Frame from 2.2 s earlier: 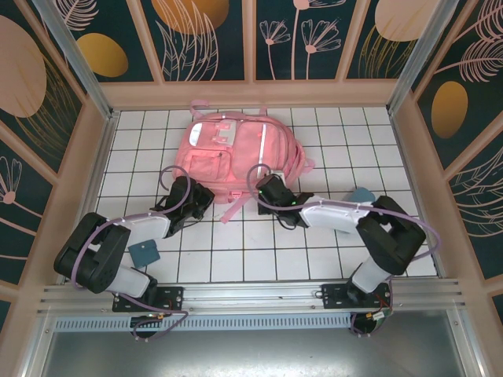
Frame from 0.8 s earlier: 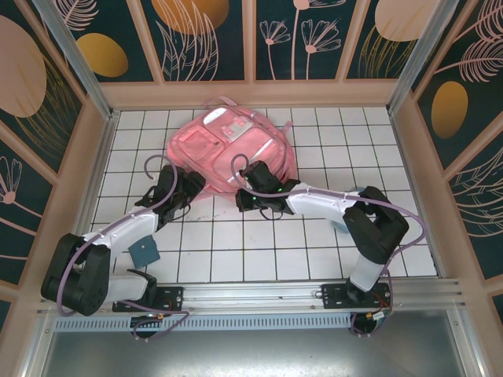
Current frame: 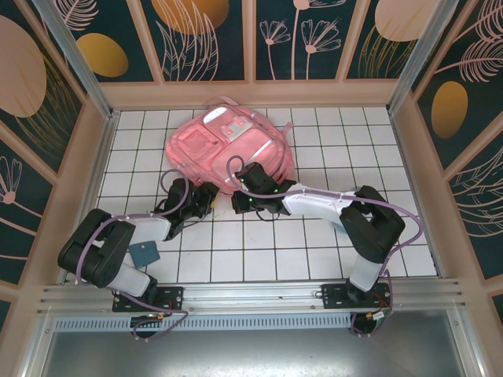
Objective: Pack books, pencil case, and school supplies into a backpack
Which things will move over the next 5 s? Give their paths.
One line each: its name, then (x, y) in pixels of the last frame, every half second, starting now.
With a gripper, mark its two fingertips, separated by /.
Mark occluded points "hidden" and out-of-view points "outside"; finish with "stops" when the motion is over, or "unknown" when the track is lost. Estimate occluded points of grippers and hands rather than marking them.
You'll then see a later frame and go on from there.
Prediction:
pink backpack: (230, 153) (231, 153) (233, 154) (235, 155) (238, 158) (240, 160) (240, 161) (240, 161) (238, 161) stops
robot's left gripper: (218, 196)/(221, 188) (223, 192)/(223, 191) (226, 190)/(226, 189) (214, 189)/(219, 182) (205, 195)/(213, 184) (222, 200)/(223, 196) (222, 200)/(222, 198) (222, 198)/(223, 197) (201, 200)/(208, 188) (211, 202)/(216, 192) (216, 202)/(217, 199)
robot's right gripper: (243, 197)/(243, 197) (262, 197)/(263, 197) (282, 184)/(283, 184) (257, 202)/(258, 201) (241, 205)/(242, 205) (241, 206)/(242, 206) (261, 199)/(261, 199) (277, 193)/(278, 193) (247, 199)/(248, 199) (235, 201)/(236, 201) (232, 198)/(244, 199)

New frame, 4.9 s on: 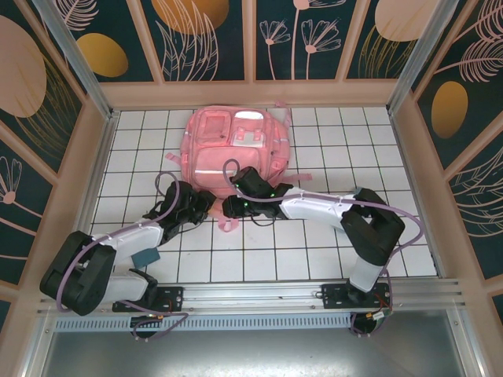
robot's left gripper: (215, 202)/(218, 197) (216, 201)/(217, 199) (212, 193)/(222, 187) (252, 182)/(262, 184) (254, 189)/(264, 193) (255, 189)/(256, 189) (246, 177)/(247, 178) (242, 175)/(243, 175) (244, 180)/(245, 180) (246, 180)/(248, 181) (245, 172)/(257, 176)
robot's right gripper: (233, 202)/(240, 202) (273, 171)/(285, 179) (283, 173)/(292, 181) (287, 183)/(295, 191) (282, 188)/(290, 196) (280, 189)/(287, 197) (270, 182)/(278, 191) (270, 185)/(270, 185) (270, 184)/(270, 185) (270, 182)/(270, 182) (268, 180)/(275, 186)

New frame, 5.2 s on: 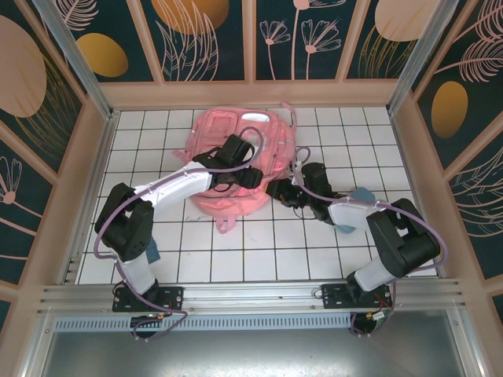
robot's left gripper: (248, 172)/(261, 177) (256, 180)/(261, 184) (256, 179)/(259, 181) (242, 164)/(257, 166) (207, 187)/(223, 182) (205, 212)/(214, 202) (213, 205)/(217, 194) (220, 208)/(222, 197) (223, 206)/(223, 204) stops
robot's right gripper: (272, 184)/(277, 189) (274, 188)/(275, 188) (273, 184)/(274, 185) (282, 178)/(290, 186) (280, 177)/(292, 183) (238, 179)/(250, 177) (241, 197)/(252, 195) (240, 194)/(252, 192) (239, 191)/(250, 189) (236, 196)/(245, 194) (238, 197)/(239, 197)

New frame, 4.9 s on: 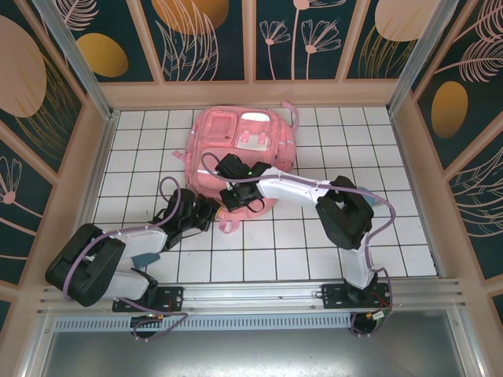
robot's left gripper: (223, 205)/(223, 204) (224, 204)/(224, 203) (221, 204)/(221, 204) (221, 198)/(221, 198) (219, 198)/(219, 197) (217, 198)/(218, 198) (215, 198)/(216, 198) stops
robot's right gripper: (238, 197)/(240, 196) (243, 192)/(244, 191) (285, 175)/(285, 175) (249, 184)/(261, 183) (238, 195)/(250, 196) (246, 191)/(246, 191) (276, 179)/(276, 179) (302, 166)/(302, 166) (279, 166)/(292, 166) (274, 180)/(285, 178) (289, 174)/(289, 174)

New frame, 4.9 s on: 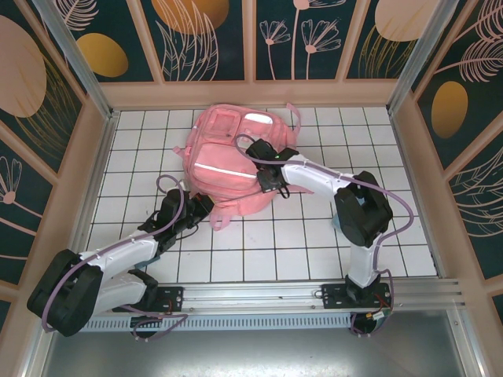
robot's left gripper: (214, 199)/(214, 199) (213, 200)/(213, 199) (214, 201)/(215, 201) (215, 204)/(215, 203) (215, 204)/(216, 204) (215, 204)/(215, 204) (212, 204)/(213, 204) (212, 205)/(212, 204) (214, 205)/(216, 204) (206, 192)/(220, 186) (228, 179)/(243, 177)
robot's right gripper: (285, 176)/(285, 176) (291, 171)/(297, 170) (280, 172)/(288, 171) (282, 178)/(287, 177) (294, 177)/(294, 177) (290, 180)/(305, 179) (279, 193)/(290, 190) (291, 187)/(291, 187) (304, 177)/(305, 177) (303, 158)/(318, 162) (286, 148)/(298, 152)

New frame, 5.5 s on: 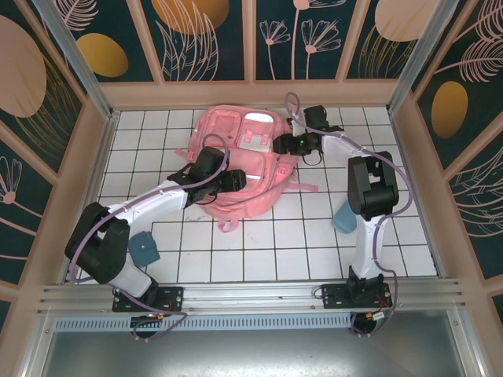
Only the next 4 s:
robot's left gripper: (230, 179)/(245, 177) (229, 175)/(245, 173) (231, 174)/(246, 173) (252, 160)/(259, 159) (255, 160)/(260, 159) (249, 155)/(261, 156) (246, 183)/(258, 191) (248, 181)/(250, 182) (248, 168)/(249, 169)
robot's right gripper: (281, 147)/(293, 149) (281, 167)/(289, 166) (286, 166)/(287, 165) (287, 169)/(287, 169) (271, 194)/(271, 194) (291, 167)/(303, 169) (296, 161)/(312, 168) (298, 163)/(312, 169) (281, 168)/(292, 171)

